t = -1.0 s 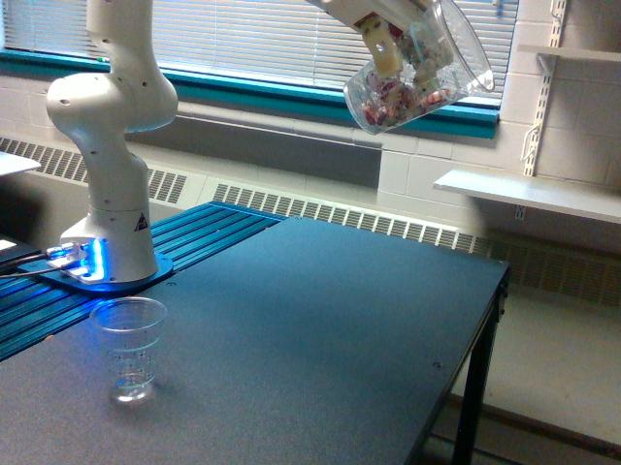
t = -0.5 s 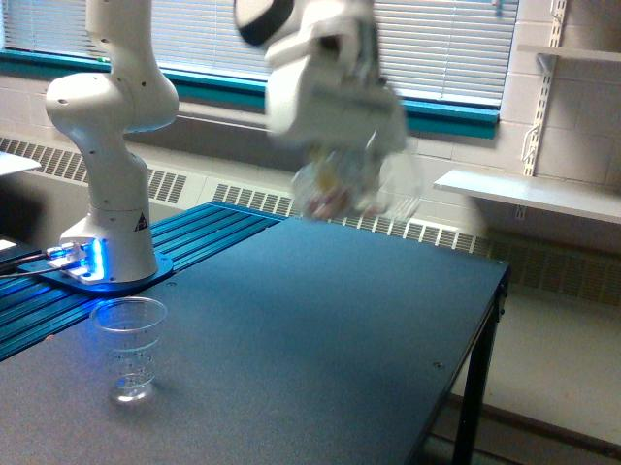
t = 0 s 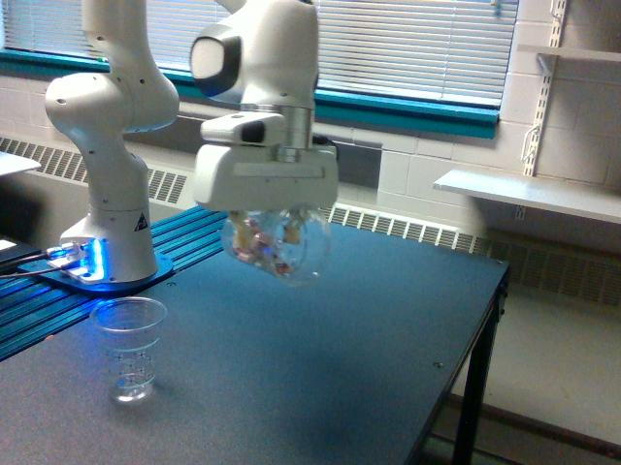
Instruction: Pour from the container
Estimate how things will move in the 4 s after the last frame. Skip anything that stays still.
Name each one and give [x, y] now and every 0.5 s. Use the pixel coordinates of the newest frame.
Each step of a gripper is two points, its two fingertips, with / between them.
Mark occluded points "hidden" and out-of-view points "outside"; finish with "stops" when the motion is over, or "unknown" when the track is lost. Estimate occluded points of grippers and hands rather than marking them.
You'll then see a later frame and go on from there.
clear plastic pouring cup: [277, 240] [238, 208] [171, 209] [134, 216] [135, 238] [136, 245] [138, 252] stops
red and white wrapped candies: [259, 249] [222, 218] [156, 212] [127, 214] [132, 240] [132, 273] [132, 305] [137, 318] [127, 379]
gripper: [268, 245]/[273, 245] [228, 213]/[234, 213] [165, 211]/[172, 211] [131, 213]/[137, 214] [130, 231]/[136, 232] [127, 249]/[133, 249] [133, 246]/[139, 247] stops

